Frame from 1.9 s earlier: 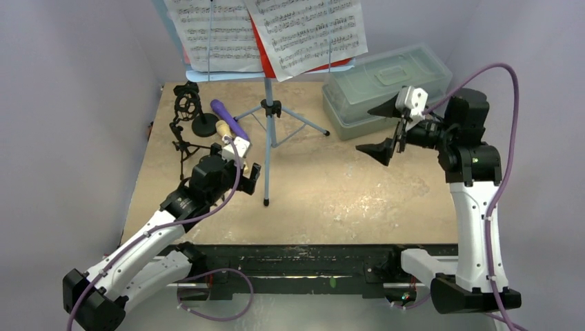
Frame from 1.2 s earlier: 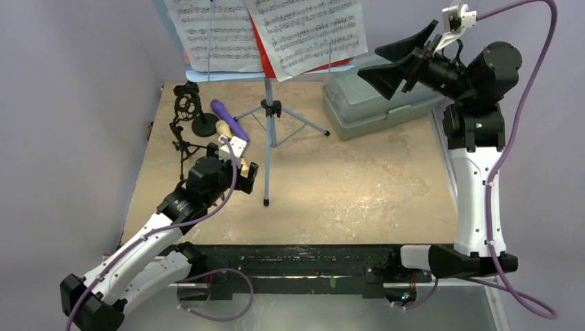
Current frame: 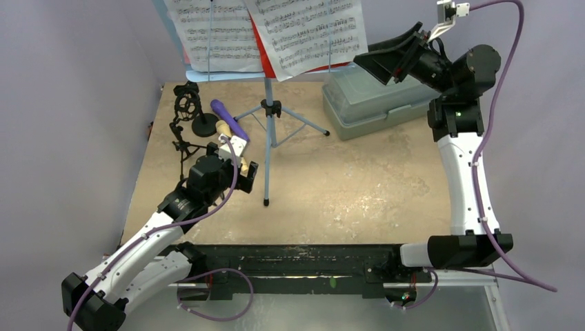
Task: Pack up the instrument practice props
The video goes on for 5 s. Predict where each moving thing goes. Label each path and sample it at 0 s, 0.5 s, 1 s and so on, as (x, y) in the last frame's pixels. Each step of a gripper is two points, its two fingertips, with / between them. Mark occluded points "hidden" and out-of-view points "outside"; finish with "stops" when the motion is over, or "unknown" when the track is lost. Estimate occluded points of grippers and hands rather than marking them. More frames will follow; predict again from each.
white sheet music page: (306, 25) (305, 26) (305, 26) (314, 16) hidden (351, 15) (430, 62) (429, 72) (430, 83) (429, 97) (409, 138)
robot's right gripper: (356, 56)/(362, 47) (355, 57)/(358, 52) (348, 50)/(350, 47) (373, 19)/(374, 19) outside outside outside (457, 73)/(458, 73) (445, 142)/(445, 142) (435, 126)/(435, 126) (425, 168)/(426, 167)

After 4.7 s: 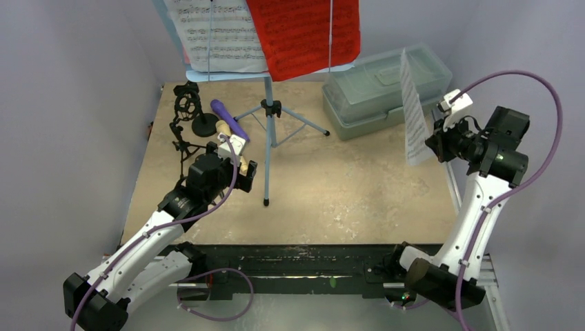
white sheet music page: (414, 112) (405, 162) (401, 168) (398, 173) stops
robot's right gripper: (427, 140)/(428, 140) (433, 177)/(433, 177) (432, 181)/(434, 180) (433, 162)/(451, 155) (401, 127)/(422, 105) (371, 97)/(383, 78) (368, 69)/(372, 57) (363, 63)/(366, 50) (359, 58)/(362, 45) (353, 57)/(356, 47) (351, 56)/(352, 49)

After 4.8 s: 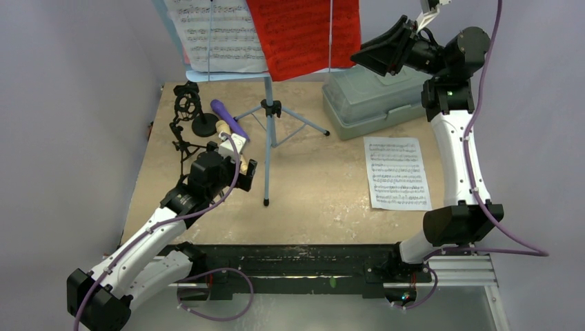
red sheet music page: (304, 26) (304, 26) (310, 24) (332, 16) (353, 11) (379, 8) (395, 9) (405, 10) (408, 10) (413, 18) (426, 45)
purple sheet music page: hidden hidden hidden (317, 19) (320, 19) (328, 20) (337, 20) (346, 21) stops
robot's right gripper: (351, 55)/(352, 50) (348, 52)/(350, 44) (351, 39)/(351, 39) (389, 20)/(389, 20) (409, 15)/(410, 15) (441, 17)/(441, 17) (451, 23)/(451, 22) (461, 24)/(462, 23) (474, 21)/(475, 21) (494, 20)/(495, 19) (511, 20)/(513, 20)

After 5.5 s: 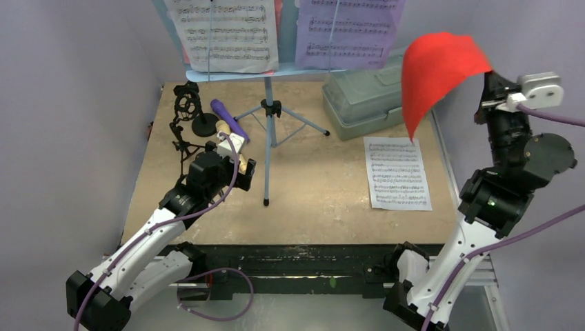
red sheet music page: (440, 74) (421, 104) (402, 134) (388, 159) (397, 160) (401, 159) (402, 165) (404, 161) (405, 157) stops
robot's right gripper: (491, 69)/(492, 68) (442, 146)/(442, 146) (426, 151)/(426, 150) (420, 160)/(420, 160) (436, 156)/(437, 156) (433, 166)/(434, 166) (432, 185)/(433, 185) (428, 184)/(435, 183) (424, 171)/(435, 170) (426, 174)/(426, 174) (428, 179)/(428, 179)

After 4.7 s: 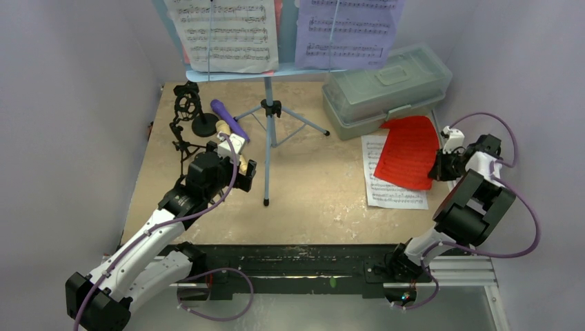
purple sheet music page: (349, 24) (349, 24) (349, 24) (349, 24) (349, 24) (349, 24) (349, 24) (349, 24) (349, 24) (358, 21) (384, 22)
robot's right gripper: (428, 175)/(429, 175) (426, 185)/(429, 184) (427, 177)/(439, 173) (416, 153)/(429, 143) (396, 130)/(410, 113) (395, 87)/(403, 70) (389, 55)/(394, 39) (388, 43)/(395, 30) (377, 44)/(381, 34) (382, 38)/(382, 38) (412, 36)/(412, 35)

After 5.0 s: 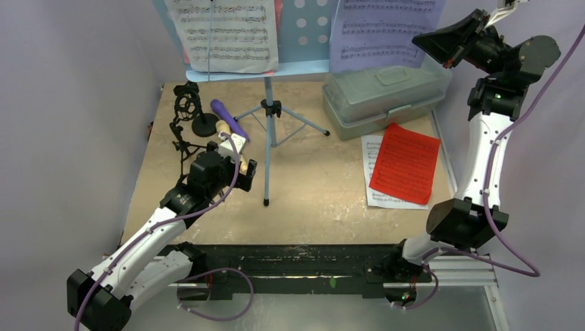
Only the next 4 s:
purple sheet music page: (387, 23) (406, 31) (406, 57) (403, 90) (400, 124) (398, 157) (399, 158) (401, 160) (403, 162)
robot's right gripper: (414, 37)/(414, 36) (432, 52)/(432, 52) (430, 86)/(430, 86) (423, 140)/(423, 140) (418, 173)/(419, 173) (419, 178)/(420, 178) (422, 178)/(425, 178) (421, 177)/(433, 177) (424, 171)/(442, 169)

